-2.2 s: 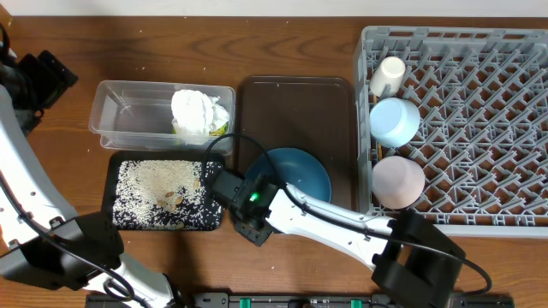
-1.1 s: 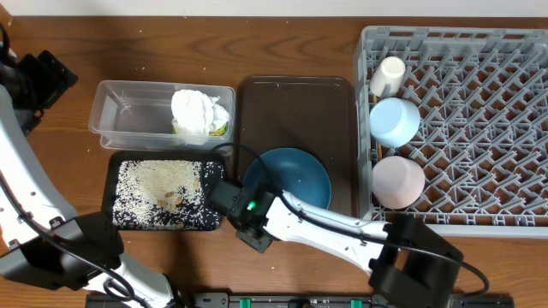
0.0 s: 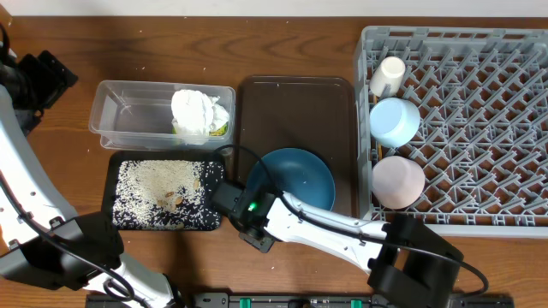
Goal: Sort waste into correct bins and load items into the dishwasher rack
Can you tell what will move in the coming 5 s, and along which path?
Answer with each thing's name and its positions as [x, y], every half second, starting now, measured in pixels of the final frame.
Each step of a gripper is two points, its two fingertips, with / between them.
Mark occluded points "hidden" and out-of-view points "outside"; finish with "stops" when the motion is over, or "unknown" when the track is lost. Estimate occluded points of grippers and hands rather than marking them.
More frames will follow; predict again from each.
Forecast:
dark blue bowl: [290, 191] [282, 156] [347, 51] [413, 48] [429, 65] [444, 65] [459, 70] [464, 82] stops
robot's right gripper: [267, 228]/[267, 228] [254, 173]/[254, 173] [337, 56]/[337, 56] [430, 46]/[430, 46] [451, 66]/[451, 66] [492, 83]/[491, 84] [540, 102]/[539, 105] [539, 105]/[541, 110] [463, 76]/[481, 78] [402, 91]/[430, 87] [385, 103]/[430, 94]

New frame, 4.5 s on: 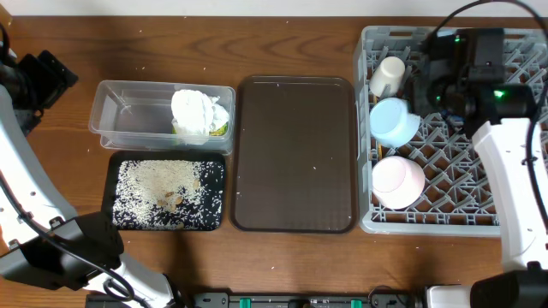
robot's right gripper: [402, 91]/[430, 87] [385, 103]/[430, 94] [385, 103]/[430, 94] [389, 100]/[436, 91] [438, 103]/[507, 91] [441, 162]/[509, 155] [408, 166]/[460, 161] [393, 176]/[439, 171] stops

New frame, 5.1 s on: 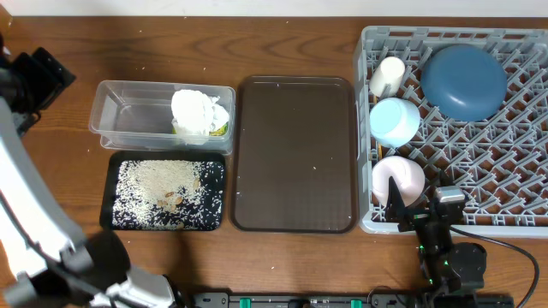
robot's left gripper: [31, 115]/[66, 78] [71, 117]/[123, 90] [115, 213]/[164, 195] [137, 197]/[179, 186] [139, 166]/[177, 163] [153, 169]/[188, 166] [167, 172]/[209, 178] [161, 173]/[203, 177] stops

